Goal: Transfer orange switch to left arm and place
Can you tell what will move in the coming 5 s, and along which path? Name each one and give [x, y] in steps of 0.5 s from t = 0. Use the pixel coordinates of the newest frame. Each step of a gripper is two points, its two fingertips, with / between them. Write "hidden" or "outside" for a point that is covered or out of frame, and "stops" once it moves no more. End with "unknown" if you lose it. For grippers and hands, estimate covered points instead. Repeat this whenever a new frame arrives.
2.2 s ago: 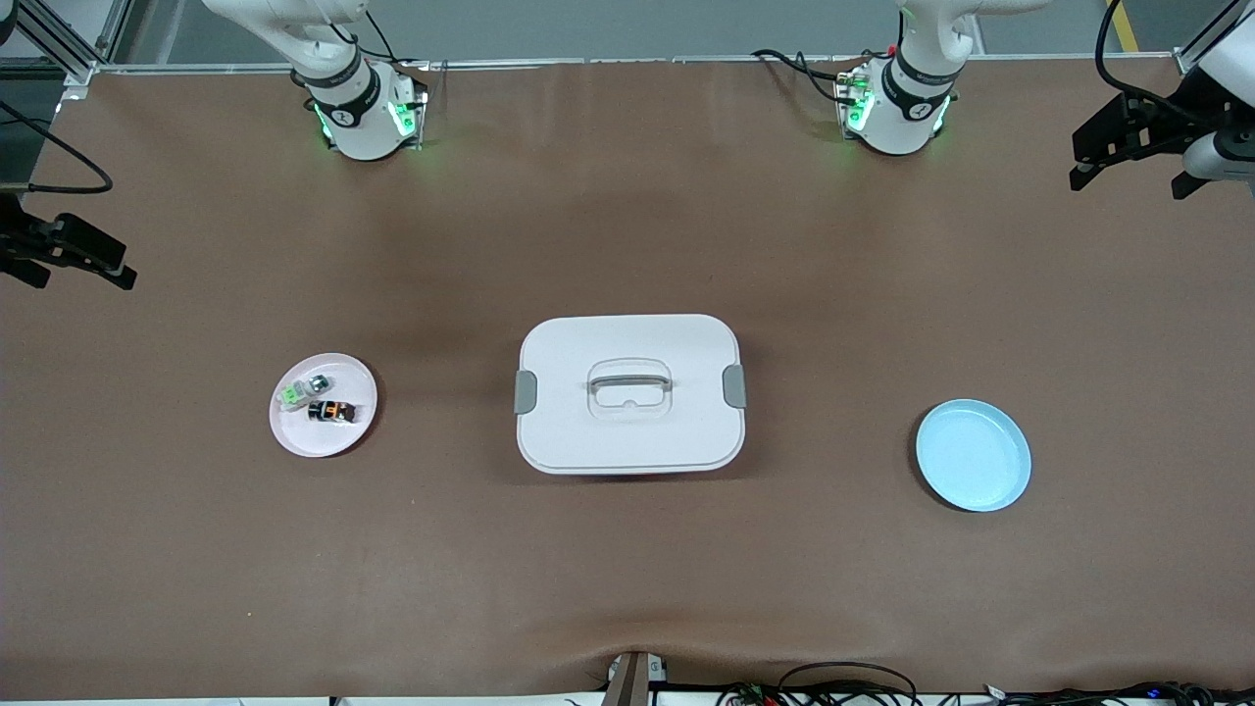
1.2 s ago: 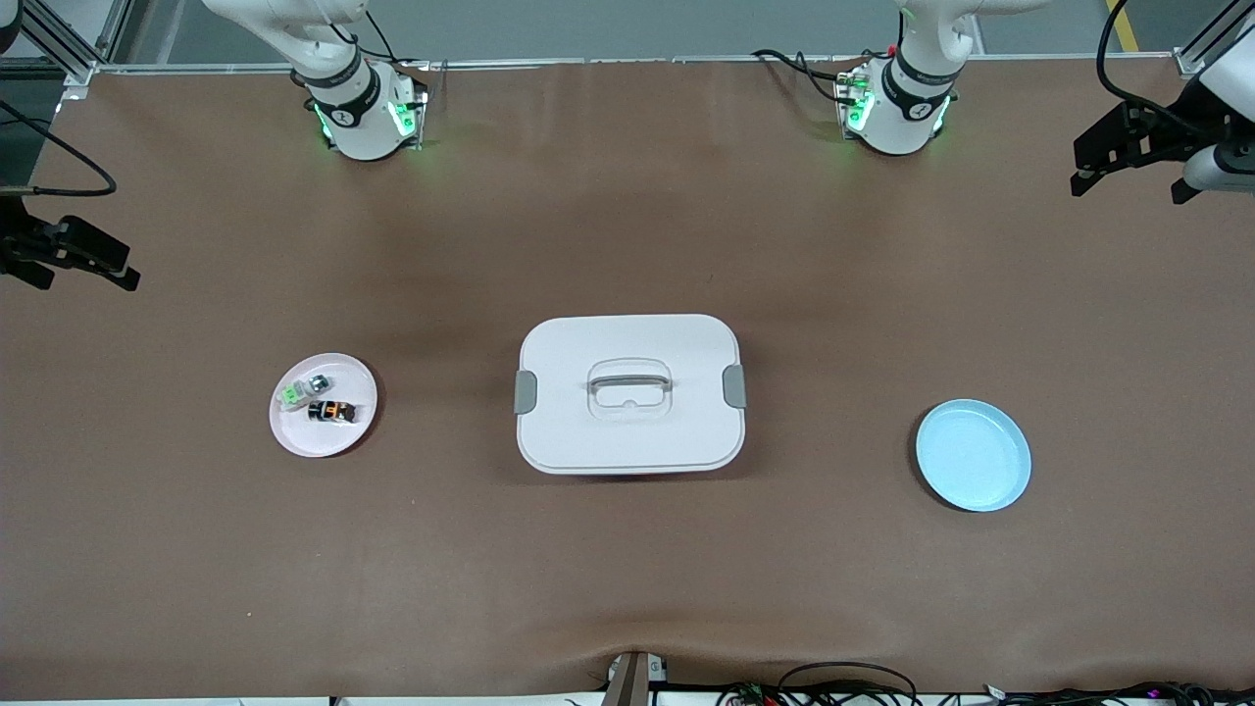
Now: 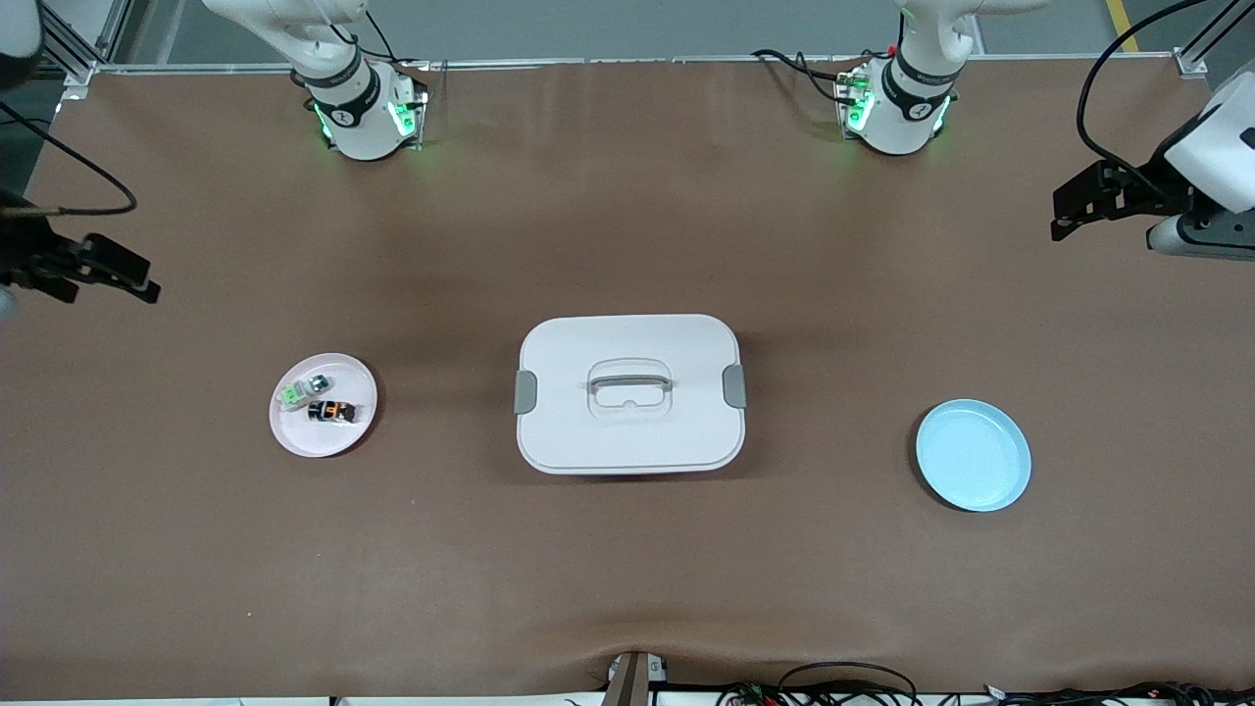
orange and black switch: [331, 412] [331, 412] [331, 412] [331, 412] [331, 412] [331, 412] [331, 412] [330, 409] [339, 401] [407, 378] [546, 341]
robot's left gripper: [1057, 234]/[1144, 242] [1058, 235]/[1145, 243] [1056, 239]/[1143, 247] [1016, 270]/[1097, 281] [929, 294]/[1003, 306] [889, 316]/[959, 328] [866, 325]/[934, 339] [850, 326]/[919, 338] [842, 323]/[911, 336] [796, 275]/[867, 295] [748, 237]/[813, 261]
robot's right gripper: [79, 297]/[155, 297] [186, 361]/[247, 362] [240, 396]/[296, 398] [279, 403]/[330, 405] [294, 408]/[343, 411] [302, 410]/[350, 413] [306, 410]/[353, 413] [315, 410]/[351, 412] [311, 393]/[346, 403] [391, 353]/[420, 377] [538, 304]/[560, 341]

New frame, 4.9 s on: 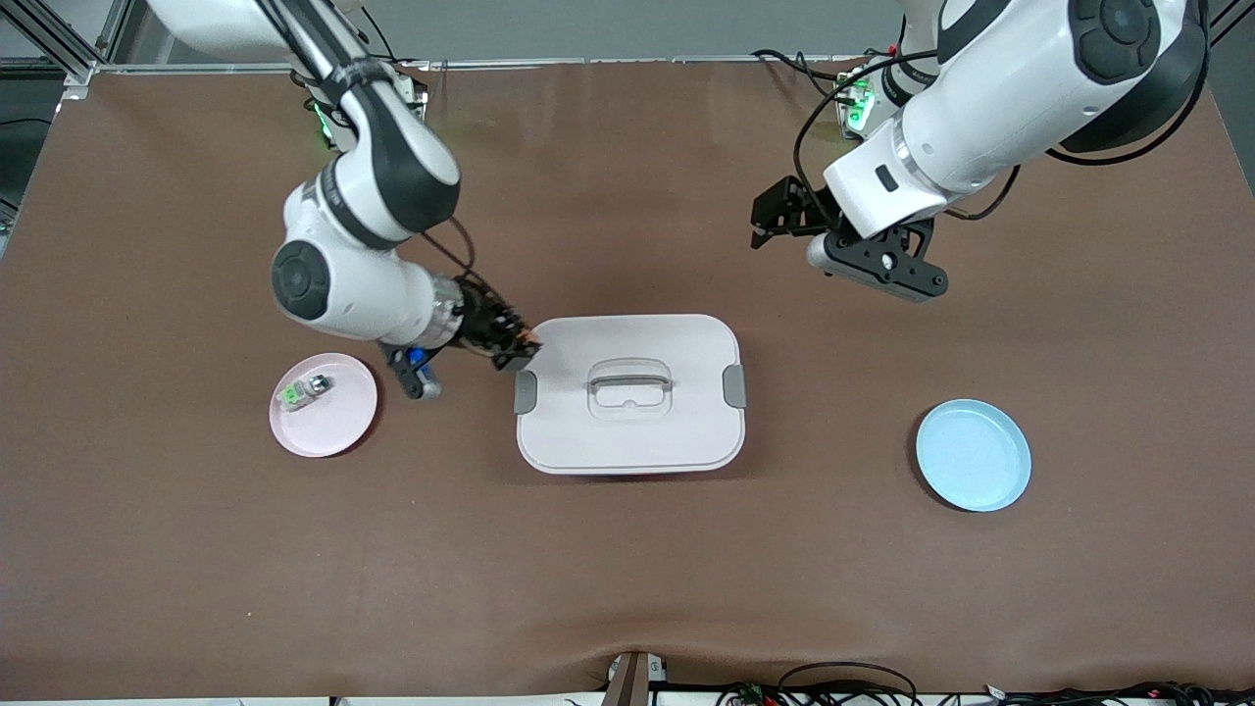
orange and black switch: [522, 347] [621, 321] [681, 298] [713, 282] [725, 278] [729, 277] [801, 306] [874, 337] [932, 365] [956, 384] [980, 412]
robot's left gripper: [758, 243]/[825, 267] [723, 246]/[784, 261] [706, 270]/[760, 277] [705, 269]/[756, 273] [707, 267]/[750, 270] [715, 264]/[737, 266] [742, 280]/[764, 281] [841, 319]/[865, 320] [917, 348]/[943, 357] [947, 362]/[969, 379] [981, 396]/[995, 418]
robot's right gripper: [507, 316]/[531, 350] [617, 289]/[629, 331] [698, 260]/[702, 307] [723, 250]/[727, 298] [733, 246]/[735, 293] [738, 243]/[739, 291] [738, 235]/[738, 300] [687, 259]/[713, 310] [541, 315]/[598, 331] [350, 372]/[413, 372] [194, 388]/[261, 392]

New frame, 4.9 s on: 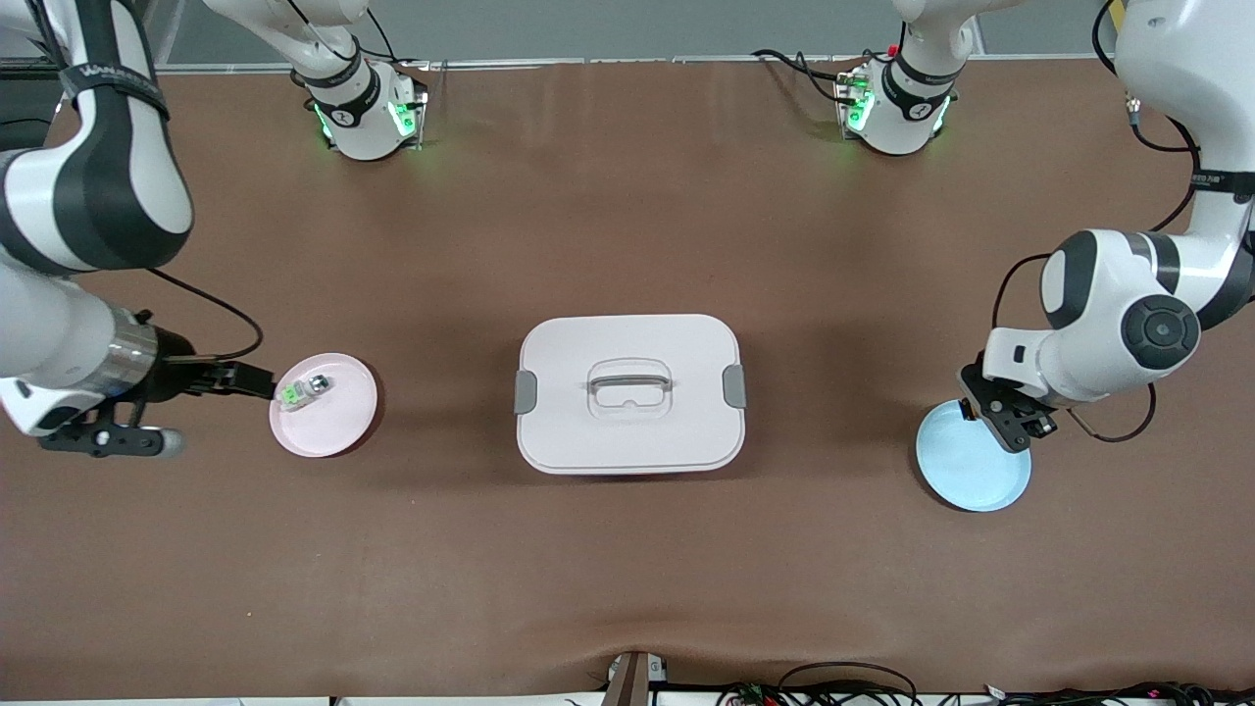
orange and black switch: [979, 410] [983, 429] [976, 440] stops
robot's left gripper: [978, 393]/[993, 415] [976, 421]/[986, 444] [977, 433]/[985, 455] [972, 436]/[983, 463] [989, 430]/[1018, 480] [1018, 419]/[1069, 463] [1038, 408]/[1109, 431] [1013, 375]/[1086, 372] [1028, 370]/[1104, 363] [1032, 319]/[1110, 310] [1044, 257]/[1123, 250]
robot's right gripper: [205, 388]/[272, 391] [143, 388]/[215, 392] [107, 384]/[183, 389] [77, 349]/[159, 355] [61, 329]/[132, 339] [76, 321]/[151, 331] [72, 301]/[146, 312] [82, 289]/[156, 300] [91, 280]/[165, 291] stops

